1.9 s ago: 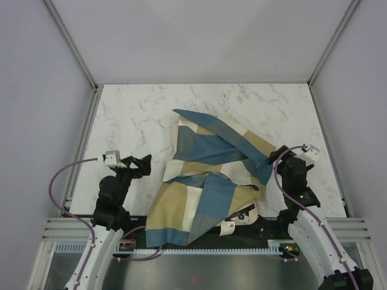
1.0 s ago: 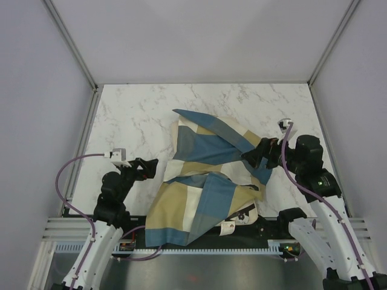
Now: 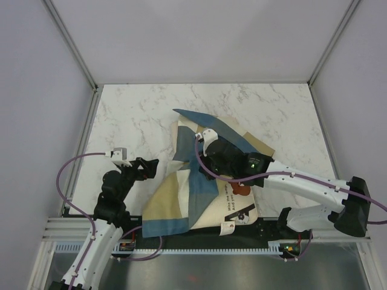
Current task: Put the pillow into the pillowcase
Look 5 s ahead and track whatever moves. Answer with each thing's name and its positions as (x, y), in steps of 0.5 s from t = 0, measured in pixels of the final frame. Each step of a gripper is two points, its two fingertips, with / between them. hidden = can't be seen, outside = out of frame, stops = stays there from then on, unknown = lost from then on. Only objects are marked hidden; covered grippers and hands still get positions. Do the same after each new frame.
blue and tan checked pillowcase: (201, 169) (203, 152) (207, 151) (212, 146) (212, 136) (219, 130) (221, 124) (223, 121) (223, 121) (223, 122) (210, 139)
robot's left gripper: (141, 160)/(157, 159) (144, 160)/(159, 160) (146, 156)/(161, 160) (147, 153)/(161, 161) (135, 137)/(152, 146) (122, 126)/(144, 134) (165, 140)/(173, 166) (182, 141)/(190, 163) (178, 132)/(187, 145) (167, 127)/(167, 127) (162, 136)/(162, 136)
robot's right gripper: (201, 169)/(201, 169) (198, 137)/(198, 137) (217, 134)/(217, 134) (233, 120)/(233, 120) (229, 106)/(229, 106) (234, 102)/(234, 102) (231, 94)/(231, 94) (227, 92)/(227, 92) (225, 92)/(225, 92) (235, 98)/(235, 98) (248, 111)/(248, 111)

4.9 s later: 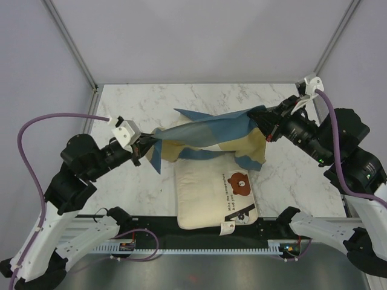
blue and tan checked pillowcase: (212, 138) (205, 142) (216, 149) (222, 137) (264, 176) (309, 206) (298, 153) (249, 105) (254, 121) (248, 136) (241, 152)
robot's left gripper: (161, 135)/(161, 135) (148, 137)/(148, 137) (110, 166)/(110, 166) (144, 90)/(144, 90) (104, 117)/(104, 117) (35, 176)/(35, 176) (155, 103)/(173, 116) (149, 108)/(168, 118) (151, 122)/(171, 128) (160, 150)/(177, 149) (169, 167)/(186, 163)
robot's right gripper: (249, 110)/(249, 110) (247, 117)/(247, 117) (303, 139)/(303, 139) (277, 56)/(277, 56) (329, 70)/(329, 70) outside (236, 39)/(236, 39) outside (243, 90)/(243, 90) (248, 146)/(256, 135) (250, 159)/(257, 141)

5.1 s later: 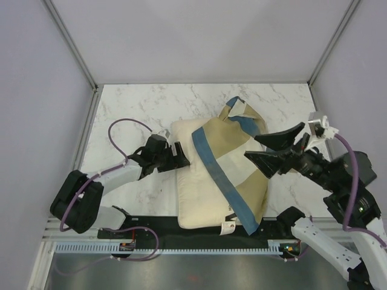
cream pillow with bear print: (212, 173) (209, 170) (194, 167) (153, 156) (126, 151) (122, 151) (126, 154) (127, 155) (130, 157) (131, 159) (131, 159)
blue and tan checked pillowcase: (239, 156) (237, 158) (232, 159) (230, 158) (218, 163) (215, 162) (215, 162) (229, 137) (245, 124) (249, 120) (249, 120)
robot's left gripper: (174, 167)/(189, 163) (185, 158)/(185, 158) (174, 155)/(174, 155) (136, 141)/(136, 141) (106, 138)/(106, 138) (107, 139)/(107, 139) (110, 142)/(110, 142) (112, 142)/(112, 142) (117, 143)/(117, 143) (117, 146)/(117, 146) (118, 147)/(118, 147)
robot's right gripper: (245, 150)/(254, 135) (224, 142)/(241, 139) (207, 138)/(218, 135) (229, 128)/(229, 128) (185, 139)/(200, 133) (214, 122)/(227, 117) (223, 122)/(223, 122) (269, 96)/(269, 96) (248, 91)/(267, 95) (215, 142)/(231, 139) (209, 151)/(225, 146)

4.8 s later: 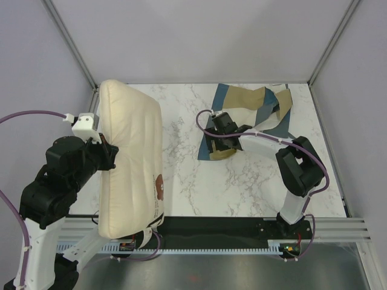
cream pillow with bear print: (131, 159) (132, 159) (131, 159) (132, 150) (161, 153) (179, 158) (172, 163) (170, 164) (170, 164) (170, 164) (165, 164)
blue and tan checked pillowcase: (249, 120) (249, 120) (219, 151) (212, 158) (215, 159) (220, 158) (222, 157) stops
robot's left gripper: (117, 147)/(117, 147) (118, 147)/(118, 147) (117, 147)/(117, 147) (120, 137)/(120, 137) (170, 138)/(170, 138) (160, 140)/(160, 140) (146, 142)/(152, 144) (168, 132)/(187, 139) (208, 145)/(226, 154) (215, 159)/(215, 159) (194, 145)/(194, 145)
robot's right gripper: (210, 149)/(227, 145) (213, 153)/(218, 151) (182, 185)/(187, 178) (218, 150)/(234, 145) (237, 142)/(254, 142) (245, 133)/(245, 133) (257, 130)/(276, 138) (255, 152)/(272, 162) (256, 158)/(269, 166) (256, 158)/(268, 166) (252, 162)/(266, 170)

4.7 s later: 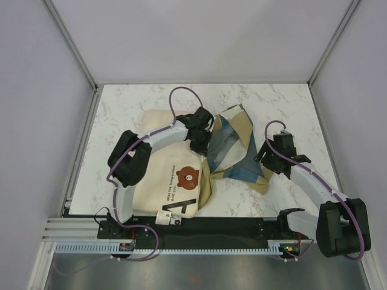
blue and tan checked pillowcase: (223, 156) (221, 154) (219, 153) (218, 152) (219, 152) (219, 152) (219, 152) (219, 151) (224, 144) (235, 143) (245, 151)
robot's left gripper: (205, 155)/(205, 155) (197, 149)/(197, 149) (200, 152)/(200, 152) stops
robot's right gripper: (255, 159)/(268, 166) (255, 161)/(269, 169) (253, 152)/(262, 157) (271, 142)/(271, 142) (297, 126)/(309, 140) (261, 156)/(274, 167) (255, 154)/(262, 159) (257, 152)/(257, 152) (255, 136)/(255, 136) (294, 103)/(294, 103) (331, 135)/(331, 135)

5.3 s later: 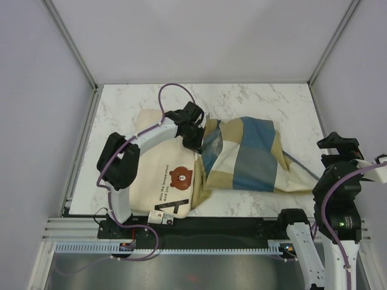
blue and tan checked pillowcase: (245, 161) (246, 163) (246, 164) (244, 162) (243, 161) (243, 161) (251, 158) (259, 158) stops
robot's left gripper: (200, 153)/(200, 153) (199, 153)/(199, 153) (198, 152)/(198, 152) (198, 153)/(198, 153) (199, 152)/(199, 152) (199, 152)/(199, 152) (200, 152)/(208, 155) (185, 134)/(203, 139) (152, 123)/(173, 125) (154, 132)/(173, 135) (164, 136)/(165, 136)
robot's right gripper: (335, 132)/(347, 154) (273, 131)/(291, 142) (272, 148)/(272, 148) (252, 147)/(254, 147) (253, 127)/(269, 132) (259, 135)/(265, 139) (288, 119)/(288, 119) (263, 113)/(280, 119) (234, 137)/(250, 139) (226, 148)/(239, 148) (238, 147)/(238, 147)

